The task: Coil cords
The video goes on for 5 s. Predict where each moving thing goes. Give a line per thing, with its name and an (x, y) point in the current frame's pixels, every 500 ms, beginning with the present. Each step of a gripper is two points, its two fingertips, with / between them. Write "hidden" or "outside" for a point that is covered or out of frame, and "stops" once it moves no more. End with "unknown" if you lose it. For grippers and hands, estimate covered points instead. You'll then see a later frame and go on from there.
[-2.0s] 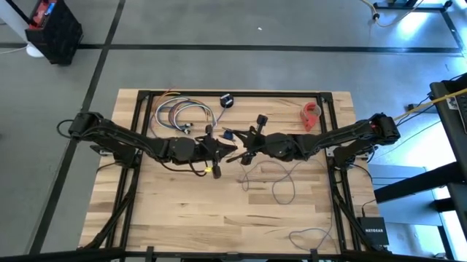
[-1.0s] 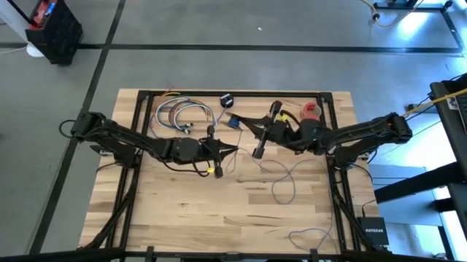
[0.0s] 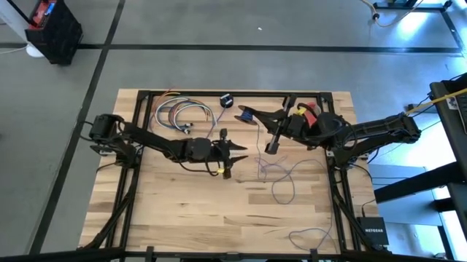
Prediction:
spool of blue wire: (247, 116) (246, 117) (246, 118) (246, 118) (246, 118) (245, 118) (245, 119) (246, 119) (248, 115) (250, 109) (253, 104)
robot's left gripper: (248, 149)/(248, 155) (260, 156)/(260, 165) (259, 151)/(259, 158) (257, 158)/(257, 165) (254, 159)/(253, 167) (257, 161)/(256, 169) (259, 165)/(258, 172) (259, 167)/(258, 168) (253, 169)/(253, 169) (247, 167)/(247, 167) (245, 166)/(245, 170)
robot's right gripper: (254, 112)/(254, 111) (253, 113)/(253, 113) (253, 114)/(253, 113) (253, 114)/(253, 114) (253, 114)/(253, 114) (253, 115)/(253, 114) (253, 115)/(253, 114) (253, 114)/(253, 114) (256, 111)/(256, 111) (265, 95)/(265, 95) (263, 96)/(263, 96)

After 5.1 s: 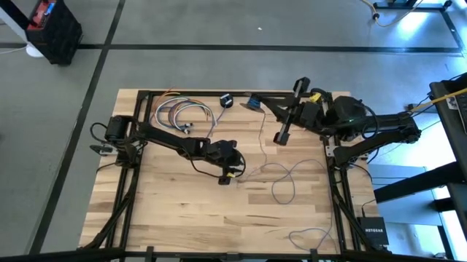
spool of blue wire: (254, 103) (247, 118) (249, 132) (250, 151) stops
robot's left gripper: (244, 165)/(243, 171) (246, 165)/(245, 172) (252, 156)/(251, 163) (255, 156)/(254, 164) (260, 156)/(260, 164) (264, 154)/(264, 161) (263, 155)/(263, 155) (254, 154)/(254, 154) (253, 150)/(253, 157) (260, 154)/(260, 161) (261, 155)/(261, 158)
robot's right gripper: (261, 99)/(261, 98) (252, 114)/(252, 113) (255, 130)/(255, 130) (256, 144)/(256, 144) stops

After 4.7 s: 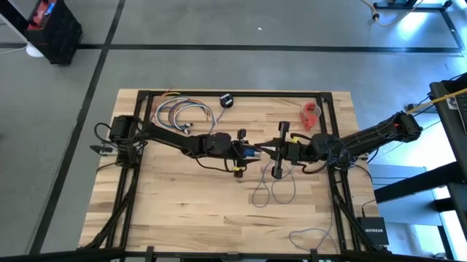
spool of blue wire: (249, 151) (248, 151) (247, 150) (248, 148) (243, 139) (240, 135) (238, 132) (247, 127) (248, 128) (247, 131) (248, 133)
robot's left gripper: (262, 153)/(261, 160) (259, 155)/(259, 155) (231, 143)/(231, 143) (225, 144)/(225, 144) (233, 148)/(233, 148) (247, 149)/(247, 149) (250, 145)/(250, 145) (250, 145)/(250, 145) (250, 146)/(252, 152) (249, 147)/(250, 155) (255, 148)/(256, 155)
robot's right gripper: (254, 147)/(254, 146) (254, 147)/(254, 146) (252, 145)/(252, 145) (253, 143)/(253, 142) (247, 134)/(247, 133) (242, 131)/(243, 131) (244, 126)/(244, 125) (254, 122)/(254, 122) (255, 123)/(255, 123) (253, 127)/(253, 127) (253, 128)/(253, 127)

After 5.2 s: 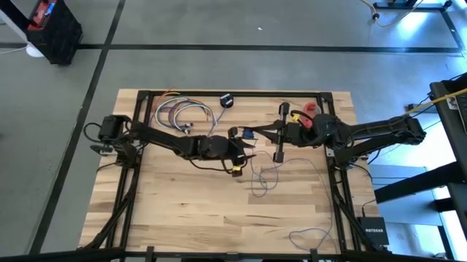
spool of blue wire: (248, 134) (248, 140) (249, 143) (245, 147) (251, 144) (248, 141) (242, 137) (235, 134) (240, 130) (246, 122) (263, 100)
thin pale blue cord: (287, 188) (284, 186) (281, 185) (278, 185) (277, 186) (278, 186) (280, 186) (281, 187) (283, 187) (285, 186) (285, 182)
robot's left gripper: (255, 147)/(256, 154) (250, 146)/(250, 146) (226, 143)/(227, 143) (220, 144)/(220, 144) (215, 139)/(215, 139) (231, 148)/(231, 149) (241, 151)/(241, 151) (243, 151)/(243, 151) (243, 147)/(243, 148) (244, 148)/(244, 148) (240, 149)/(240, 149)
robot's right gripper: (253, 129)/(253, 128) (253, 130)/(253, 130) (253, 139)/(253, 139) (249, 142)/(249, 142) (255, 142)/(255, 142) (252, 140)/(252, 139) (241, 135)/(241, 134) (239, 127)/(239, 127) (246, 127)/(246, 127) (254, 117)/(254, 117) (273, 92)/(273, 91)

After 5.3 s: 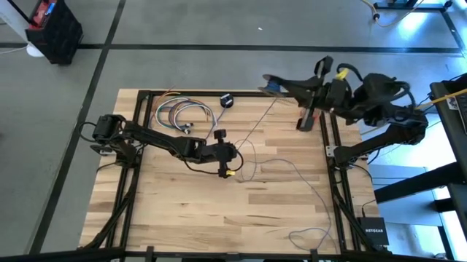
spool of blue wire: (273, 86) (277, 84) (272, 91) (261, 102) (251, 109) (252, 116) (256, 129) (260, 142) (255, 138) (249, 129) (244, 123)
robot's left gripper: (236, 151)/(236, 151) (226, 148)/(227, 155) (239, 155)/(239, 163) (255, 147)/(256, 155) (256, 143)/(257, 151) (258, 141)/(259, 149) (254, 144)/(254, 145) (235, 138)/(235, 139) (231, 146)/(231, 146) (243, 150)/(243, 150) (253, 159)/(253, 159)
robot's right gripper: (284, 81)/(284, 80) (285, 80)/(285, 80) (281, 86)/(281, 85) (265, 99)/(265, 99) (258, 104)/(259, 104) (257, 107)/(257, 107) (251, 113)/(251, 112) (265, 136)/(265, 136) (266, 142)/(266, 141) (263, 133)/(263, 133) (247, 118)/(247, 118)

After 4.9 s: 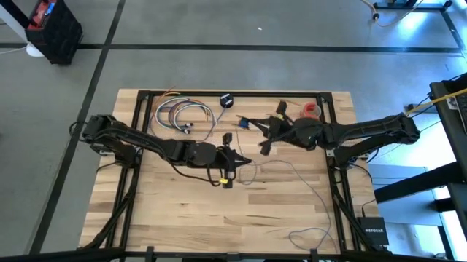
robot's left gripper: (252, 160)/(252, 160) (246, 157)/(246, 157) (226, 152)/(227, 158) (239, 143)/(240, 151) (261, 144)/(260, 150) (269, 144)/(268, 151) (269, 137)/(269, 144) (277, 141)/(277, 147) (278, 149)/(277, 156) stops

